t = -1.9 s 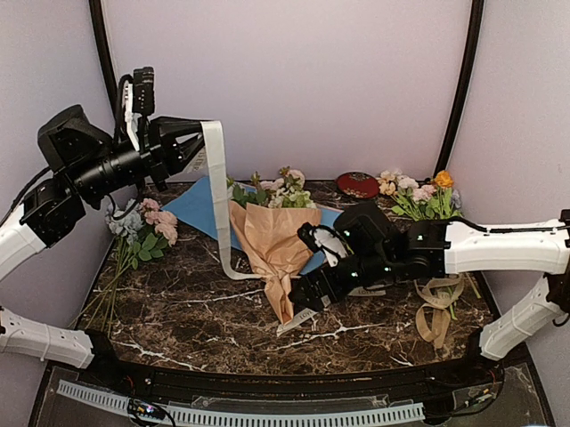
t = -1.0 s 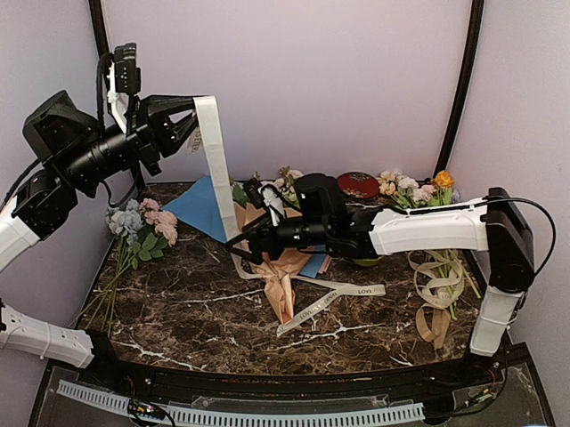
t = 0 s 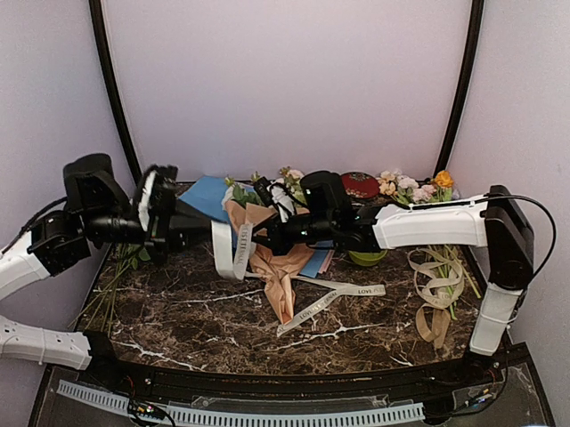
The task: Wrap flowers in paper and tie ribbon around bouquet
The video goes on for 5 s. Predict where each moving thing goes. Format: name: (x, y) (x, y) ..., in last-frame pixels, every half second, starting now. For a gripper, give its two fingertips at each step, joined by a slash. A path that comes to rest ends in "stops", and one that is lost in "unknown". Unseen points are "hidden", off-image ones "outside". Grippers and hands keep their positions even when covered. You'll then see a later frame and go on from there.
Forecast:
cream printed ribbon: (269, 281) (273, 292) (276, 302) (276, 302) (276, 302) (277, 304) (280, 302) (284, 299) (272, 284) (255, 285) (255, 294)
robot's left gripper: (227, 228)/(227, 229) (227, 295)/(225, 333) (236, 248)/(249, 272) (257, 253)/(263, 264) (260, 258)/(260, 258) (263, 269)/(264, 270) (269, 274)/(269, 274) (264, 276)/(264, 277) (261, 279)/(261, 279) (255, 285)/(255, 286) (256, 283)/(256, 283)
robot's right gripper: (247, 236)/(247, 236) (256, 231)/(256, 231) (254, 237)/(254, 237) (255, 239)/(255, 239) (290, 234)/(301, 230) (374, 282)/(403, 287) (364, 282)/(389, 290) (372, 278)/(373, 278) (277, 195)/(277, 195) (200, 216)/(200, 216) (190, 224)/(221, 224)

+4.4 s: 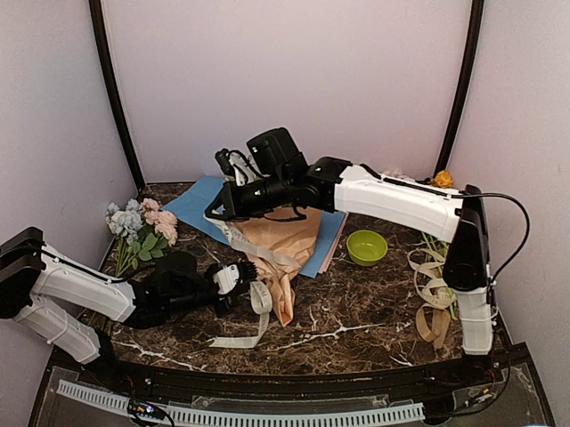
cream printed ribbon: (255, 282) (255, 291) (253, 296) (247, 296) (247, 298) (247, 298) (247, 297) (246, 289) (246, 286) (245, 277) (248, 271)
robot's left gripper: (256, 283)/(257, 283) (257, 283)/(257, 283) (248, 271)/(249, 271) (250, 258)/(251, 258) (255, 262)/(256, 262) (257, 264)/(257, 264) (254, 265)/(254, 265) (231, 254)/(247, 270) (194, 276)/(214, 278) (202, 275)/(202, 275) (227, 244)/(227, 245)
robot's right gripper: (208, 213)/(208, 213) (185, 221)/(208, 222) (236, 228)/(263, 222) (259, 293)/(279, 264) (255, 280)/(270, 242) (252, 274)/(256, 262) (261, 260)/(261, 260) (266, 252)/(266, 252) (266, 252)/(266, 252) (267, 251)/(267, 251) (265, 237)/(265, 237)

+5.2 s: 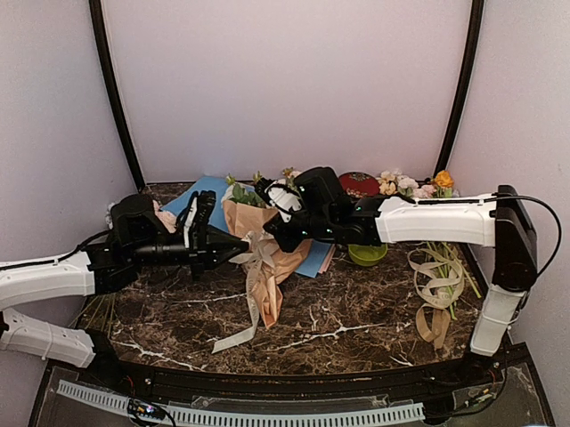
cream printed ribbon: (251, 271) (262, 294) (262, 285) (243, 265) (228, 264) (228, 271) stops
bouquet wrapped in peach paper: (269, 232) (269, 232) (271, 232) (266, 233) (256, 235) stops
robot's left gripper: (248, 246)/(248, 247) (326, 304)/(326, 304) (265, 253)/(265, 253) (181, 218)/(182, 219) (185, 233)/(186, 233) (152, 255)/(168, 248) (191, 272)/(209, 272) (206, 287)/(220, 292) (201, 276)/(214, 281) (189, 274)/(206, 280) (195, 278)/(210, 292)
robot's right gripper: (265, 228)/(265, 228) (265, 228)/(265, 228) (267, 231)/(268, 231) (268, 232)/(268, 231) (264, 239)/(264, 239) (261, 241)/(262, 241) (261, 242)/(261, 242) (261, 246)/(261, 246) stops

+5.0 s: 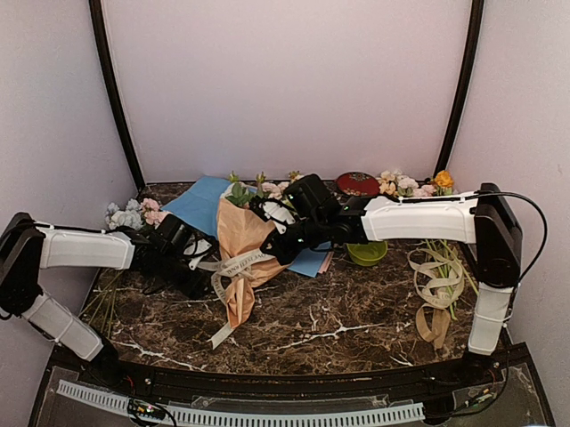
cream printed ribbon: (227, 270) (227, 270) (226, 270) (226, 269) (233, 275) (247, 288) (254, 280) (257, 285) (258, 298) (259, 303) (259, 303)
robot's left gripper: (195, 277)/(211, 290) (203, 280)/(211, 293) (208, 287)/(208, 287) (204, 257)/(205, 257) (246, 261)/(246, 261) (294, 295)/(294, 296) (305, 265)/(305, 265) (318, 258)/(318, 259) (320, 276)/(321, 301) (277, 235)/(286, 281) (212, 220)/(231, 236)
robot's right gripper: (263, 249)/(263, 249) (263, 249)/(263, 249) (261, 248)/(261, 247) (261, 248)/(261, 248) (255, 234)/(256, 234) (257, 233)/(257, 233) (258, 233)/(258, 233) (257, 233)/(257, 233) stops

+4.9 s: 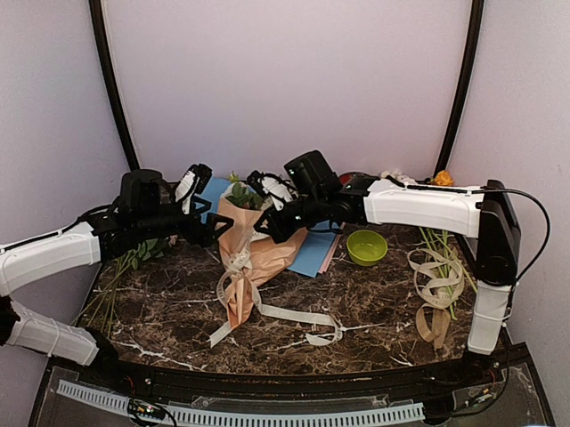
robot's left gripper: (212, 207)/(233, 224) (219, 233)/(234, 256) (229, 234)/(241, 257) (237, 236)/(241, 246) (228, 238)/(228, 239) (218, 246)/(218, 246) (216, 248)/(216, 249) (216, 250)/(217, 250) (216, 251)/(217, 251) (215, 253)/(215, 254) (219, 259)/(220, 259)
robot's right gripper: (256, 228)/(256, 228) (250, 234)/(250, 234) (240, 234)/(241, 233) (232, 226)/(232, 226) (230, 220)/(235, 217) (229, 230)/(232, 229) (230, 249)/(233, 247) (231, 261)/(236, 257) (236, 266)/(236, 266) (241, 264)/(242, 264) (245, 266)/(245, 266)

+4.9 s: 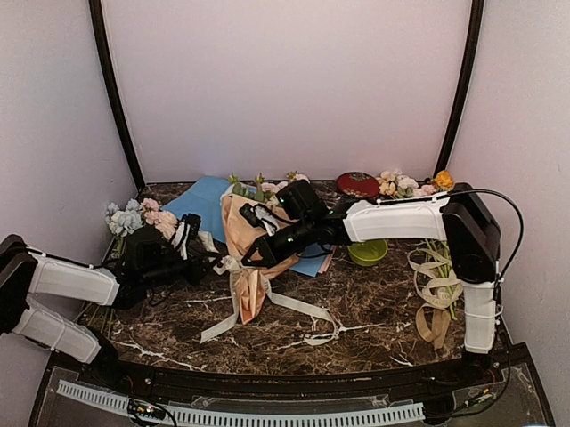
robot's left gripper: (220, 255)/(220, 255) (204, 259)/(224, 259) (214, 239)/(227, 254) (241, 258)/(243, 281) (241, 255)/(244, 273) (245, 258)/(247, 274) (246, 262)/(246, 263) (249, 265)/(249, 265) stops
robot's right gripper: (243, 263)/(244, 263) (249, 272)/(249, 272) (249, 271)/(249, 271) (249, 270)/(249, 270) (247, 269)/(247, 269) (247, 270)/(247, 270) (248, 271)/(250, 270) (255, 250)/(257, 249) (249, 266)/(253, 265) (248, 269)/(252, 268) (250, 269)/(250, 269)

